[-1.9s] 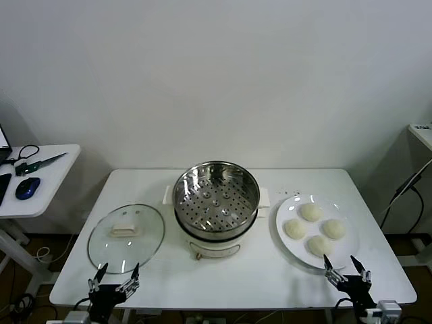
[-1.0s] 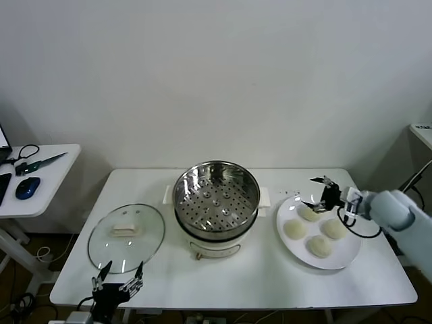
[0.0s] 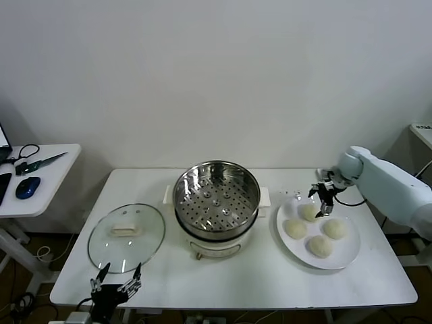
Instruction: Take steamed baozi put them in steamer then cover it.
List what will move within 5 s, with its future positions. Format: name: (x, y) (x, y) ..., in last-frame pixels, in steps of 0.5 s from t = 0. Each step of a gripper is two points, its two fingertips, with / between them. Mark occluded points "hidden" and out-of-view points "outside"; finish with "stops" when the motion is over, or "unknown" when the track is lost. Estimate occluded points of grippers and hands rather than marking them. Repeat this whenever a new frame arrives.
white baozi: (311, 212) (309, 209) (302, 205) (271, 194) (239, 184) (222, 181) (217, 183) stops
robot's left gripper: (110, 264)/(140, 263) (110, 265)/(140, 264) (111, 265)/(141, 264) (114, 263)/(145, 263) (114, 262)/(144, 262) (114, 261)/(145, 261) (115, 261)/(145, 261) (118, 260)/(148, 259) (118, 258)/(148, 257) (115, 261)/(145, 260) (115, 263)/(145, 261)
robot's right gripper: (312, 202)/(319, 222) (310, 203)/(315, 221) (305, 188)/(311, 205) (251, 158)/(268, 171) (220, 178)/(241, 183) (211, 181)/(230, 184) (205, 182)/(228, 187) (237, 152)/(258, 167) (296, 180)/(306, 204) (301, 212)/(307, 235) (297, 218)/(301, 240)

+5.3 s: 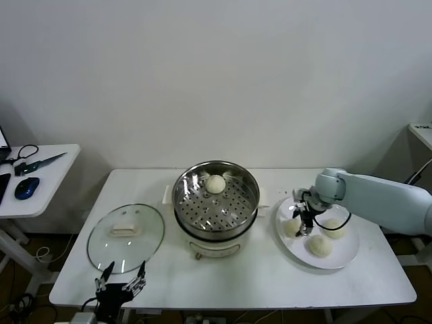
white baozi: (294, 227) (292, 210) (255, 205) (218, 201) (194, 199) stops
white baozi: (320, 246) (320, 246) (320, 246) (320, 246) (320, 246) (320, 246) (320, 246) (320, 246) (320, 245) (318, 238) (290, 201)
robot's left gripper: (114, 262)/(144, 261) (115, 260)/(146, 259) (117, 257)/(147, 256) (113, 257)/(144, 255) (115, 256)/(145, 255) stops
robot's right gripper: (296, 220)/(299, 239) (291, 192)/(295, 210) (234, 156)/(238, 176) (198, 181)/(201, 200) (194, 188)/(197, 211) (242, 168)/(248, 192) (307, 204)/(314, 229) (322, 231)/(327, 256) (320, 236)/(325, 260) (317, 233)/(322, 254) (279, 171)/(292, 190)

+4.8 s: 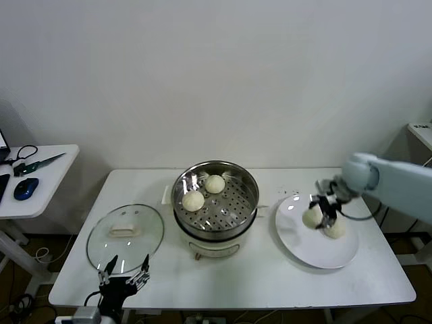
white baozi: (313, 217) (256, 176) (225, 205) (218, 217) stops
white baozi: (334, 229) (334, 229) (334, 229) (334, 229) (334, 229) (334, 229) (334, 229) (334, 229) (332, 220) (329, 212) (288, 196)
robot's left gripper: (118, 256)/(148, 255) (114, 257)/(145, 255) (111, 257)/(142, 255) (111, 259)/(142, 256) (112, 257)/(143, 255) (114, 256)/(145, 254) (114, 259)/(144, 257) (112, 262)/(142, 260) (112, 263)/(142, 261) (113, 262)/(144, 260) (113, 259)/(144, 257)
robot's right gripper: (304, 197)/(312, 217) (240, 176)/(262, 189) (213, 208)/(236, 213) (205, 220)/(231, 222) (231, 189)/(257, 198) (314, 181)/(330, 204) (339, 205)/(348, 228) (338, 217)/(345, 240) (333, 221)/(339, 241) (330, 208)/(336, 226) (280, 162)/(286, 181)

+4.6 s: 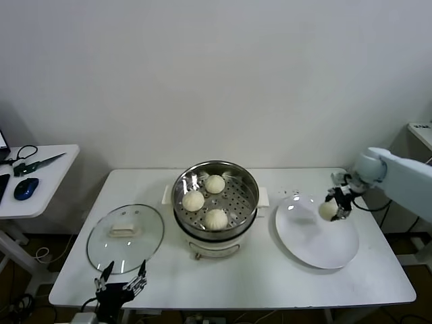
white baozi: (329, 210) (278, 192) (237, 182) (234, 198) stops
robot's left gripper: (114, 262)/(145, 260) (113, 258)/(144, 256) (109, 258)/(141, 255) (110, 258)/(141, 256) (109, 258)/(140, 256) (106, 254)/(137, 251) (103, 240)/(135, 237) (98, 233)/(130, 234) (78, 219)/(109, 228) (103, 222)/(117, 234) (109, 220)/(118, 233)
robot's right gripper: (325, 199)/(331, 217) (267, 159)/(273, 179) (235, 180)/(241, 199) (234, 193)/(240, 211) (231, 181)/(239, 203) (240, 134)/(234, 158) (292, 131)/(274, 148) (338, 175)/(314, 184) (348, 236)/(322, 240) (338, 259)/(311, 261) (338, 265)/(310, 266)

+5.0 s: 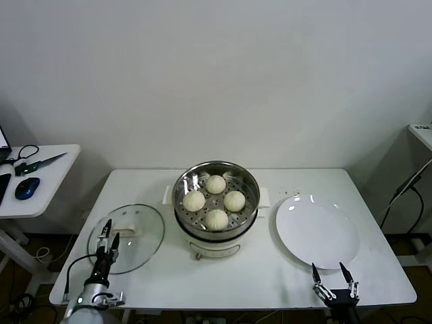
glass lid with white handle: (126, 238) (126, 238) (123, 234) (116, 222) (118, 210) (152, 200) (187, 189) (207, 188) (217, 193) stops
robot's left gripper: (109, 220)/(118, 233) (113, 215)/(119, 228) (117, 219)/(120, 225) (115, 216)/(116, 217) (99, 190)/(100, 191) (121, 162)/(122, 164) (172, 160)/(173, 162) (206, 168)/(206, 169) (215, 172)/(215, 174) (210, 174)/(210, 176) (210, 176)/(211, 181)
robot's right gripper: (338, 265)/(310, 266) (340, 267)/(312, 267) (338, 267)/(311, 267) (341, 264)/(313, 263) (343, 264)/(315, 263) (343, 261)/(315, 260) (343, 258)/(315, 257) (347, 257)/(318, 256) (349, 258)/(320, 256) stops

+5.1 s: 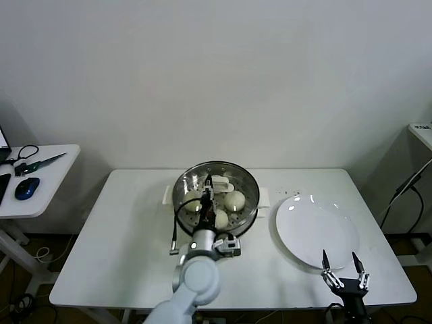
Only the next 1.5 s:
robot's left gripper: (210, 176)/(211, 183) (200, 172)/(211, 192) (135, 182)/(165, 195) (112, 220)/(142, 223)
robot's right gripper: (350, 255)/(321, 253) (349, 253)/(319, 250) (339, 250)/(311, 248) (334, 251)/(306, 251)

